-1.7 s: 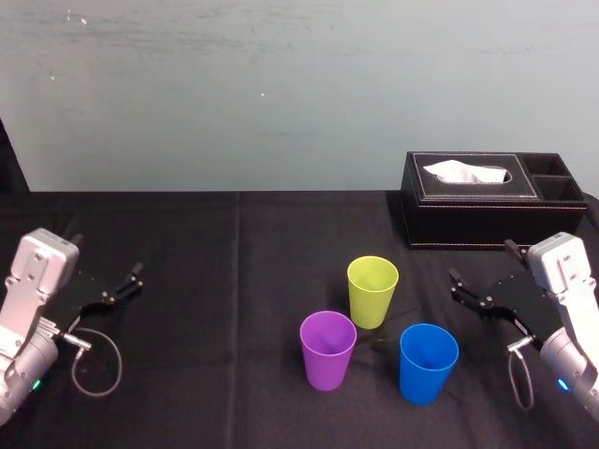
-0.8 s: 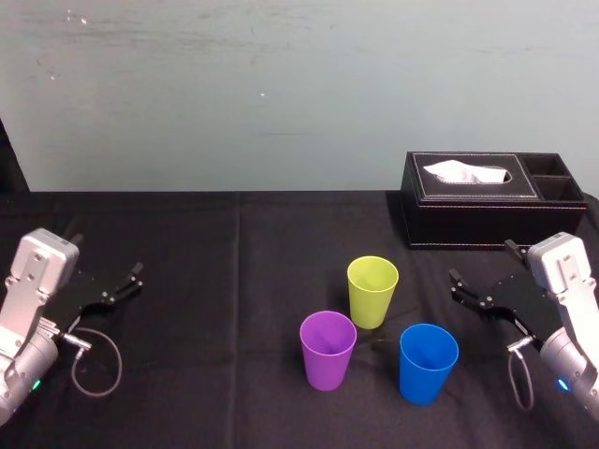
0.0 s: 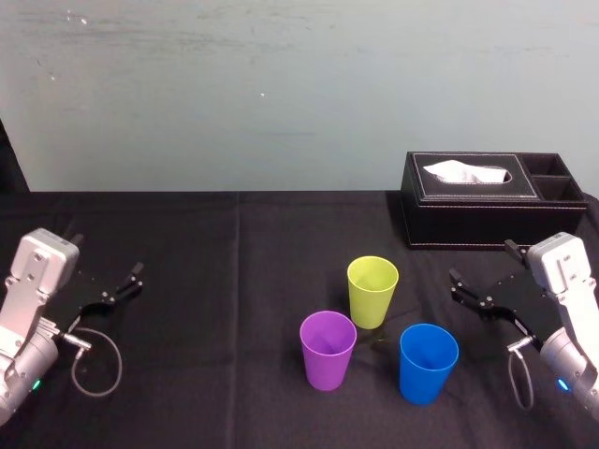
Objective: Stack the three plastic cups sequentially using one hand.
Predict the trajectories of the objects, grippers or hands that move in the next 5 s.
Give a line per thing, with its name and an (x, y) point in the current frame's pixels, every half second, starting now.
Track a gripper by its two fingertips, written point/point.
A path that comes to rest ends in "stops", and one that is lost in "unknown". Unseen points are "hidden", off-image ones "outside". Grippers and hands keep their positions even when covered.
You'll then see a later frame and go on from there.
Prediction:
blue plastic cup: (427, 364) (427, 364) (427, 364) (427, 364) (427, 364) (427, 364) (427, 364) (427, 364) (427, 364) (426, 357) (425, 348)
robot's right gripper: (454, 270)/(505, 245) (457, 266)/(509, 239) (487, 314)/(539, 286) (479, 390)/(528, 359) (440, 421)/(485, 384) (414, 405)/(460, 370) (407, 386)/(454, 358) (396, 375)/(443, 349) (391, 371)/(439, 346) (393, 370)/(437, 347) (397, 367)/(432, 349)

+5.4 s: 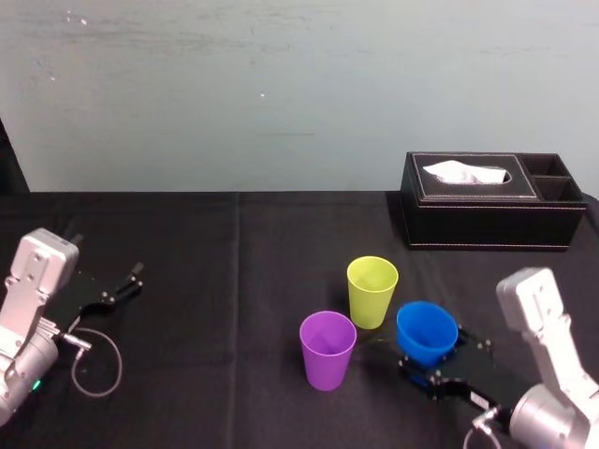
blue plastic cup: (425, 341) (410, 300) (395, 258) (385, 234) (382, 237) (378, 241) (378, 245) (377, 248) (376, 264) (373, 286) (373, 286)
robot's right gripper: (395, 347)/(429, 327) (383, 282)/(418, 260) (366, 249)/(400, 231) (356, 238)/(388, 222) (352, 241)/(385, 225) (350, 247)/(383, 231) (351, 250)/(383, 234) (351, 254)/(383, 238) (347, 256)/(388, 236) (346, 256)/(391, 235) (353, 244)/(399, 220)

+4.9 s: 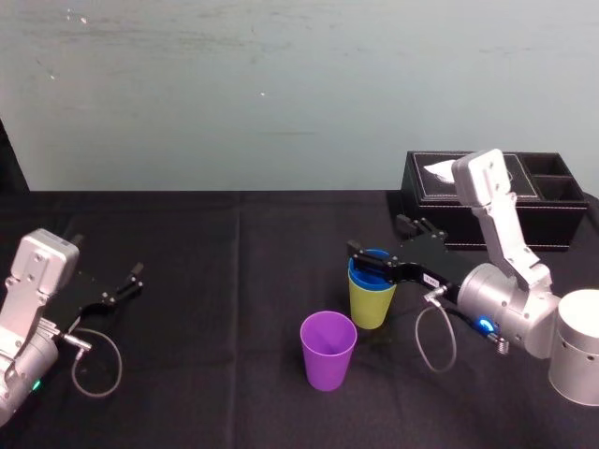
robot's right gripper: (351, 244)/(396, 221) (362, 287)/(407, 255) (370, 365)/(413, 327) (349, 386)/(391, 347) (325, 384)/(368, 345) (319, 379)/(362, 343) (313, 373)/(357, 336) (308, 369)/(351, 334) (305, 366)/(349, 332) (302, 365)/(346, 331) (301, 363)/(345, 329)

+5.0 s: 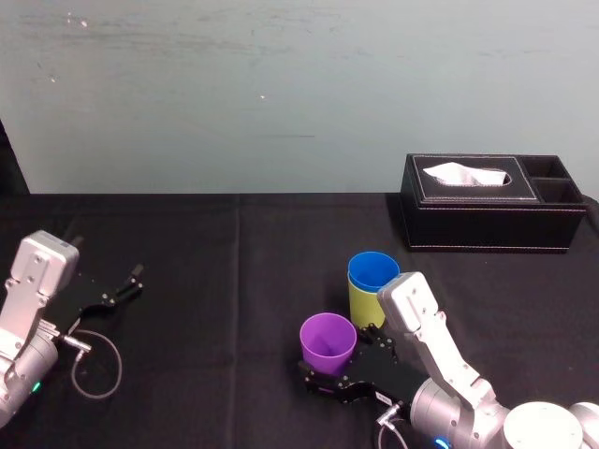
purple plastic cup: (328, 350) (326, 349) (328, 346) (333, 336) (348, 294) (368, 243) (384, 230) (387, 233) (382, 239) (378, 247) (376, 263)
robot's right gripper: (301, 363)/(345, 329) (298, 360)/(341, 326) (300, 358)/(339, 328) (303, 352)/(335, 326) (322, 298)/(355, 273) (338, 249)/(373, 226) (360, 237)/(395, 217) (359, 240)/(394, 220) (354, 245)/(389, 227) (351, 252)/(385, 234) (350, 255)/(384, 236)

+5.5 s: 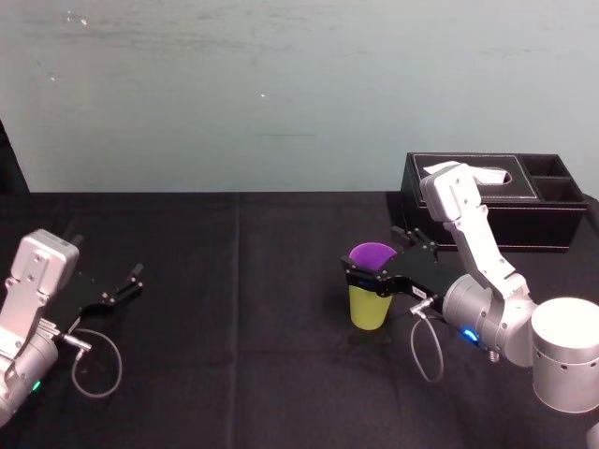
robot's right gripper: (345, 259)/(391, 233) (345, 254)/(392, 228) (379, 237)/(431, 214) (435, 275)/(493, 263) (440, 293)/(498, 281) stops

